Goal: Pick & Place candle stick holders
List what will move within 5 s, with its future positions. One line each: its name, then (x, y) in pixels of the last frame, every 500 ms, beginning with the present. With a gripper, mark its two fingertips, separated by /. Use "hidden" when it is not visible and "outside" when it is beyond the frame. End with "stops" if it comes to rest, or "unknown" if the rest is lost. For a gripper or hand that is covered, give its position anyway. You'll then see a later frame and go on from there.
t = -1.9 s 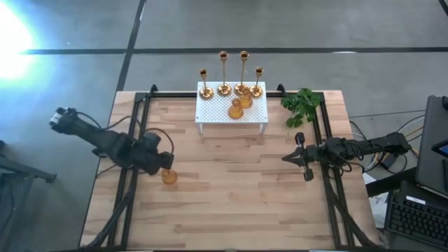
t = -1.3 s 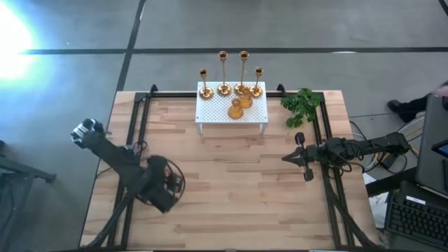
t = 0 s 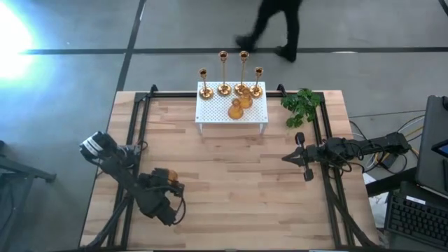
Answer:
amber glass candle holder: (169, 176) (171, 172) (174, 166) (176, 162) (177, 162) (177, 161) (176, 161) (178, 162) (182, 147) (197, 131) (209, 117)
robot's left gripper: (165, 177)/(177, 181) (167, 172)/(178, 176) (171, 164)/(180, 168) (174, 160)/(182, 165) (174, 159)/(185, 166) (174, 154)/(185, 161) (178, 155)/(182, 157) (180, 156)/(184, 158) (183, 140)/(188, 143) (198, 121)/(203, 125) (211, 107)/(215, 112)

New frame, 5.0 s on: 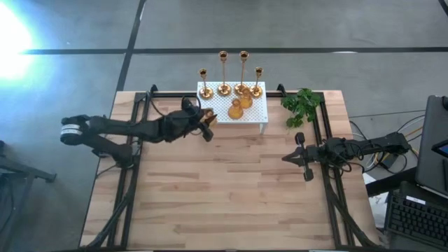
amber glass candle holder: (209, 117) (213, 107) (218, 102) stops
robot's left gripper: (211, 107)/(215, 112) (215, 96)/(219, 100) (220, 91)/(223, 95) (221, 90)/(224, 94) (222, 90)/(225, 93) (222, 90)/(226, 95) (222, 91)/(227, 97) (220, 88)/(228, 98) (217, 90)/(225, 100) (213, 93)/(221, 103) (211, 110)/(216, 123)

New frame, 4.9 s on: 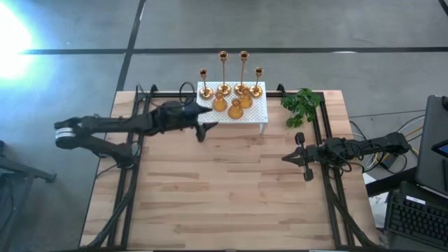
robot's left gripper: (211, 106)/(217, 118) (208, 118)/(211, 132) (186, 125)/(187, 140) (177, 135)/(177, 151) (176, 133)/(177, 148) stops

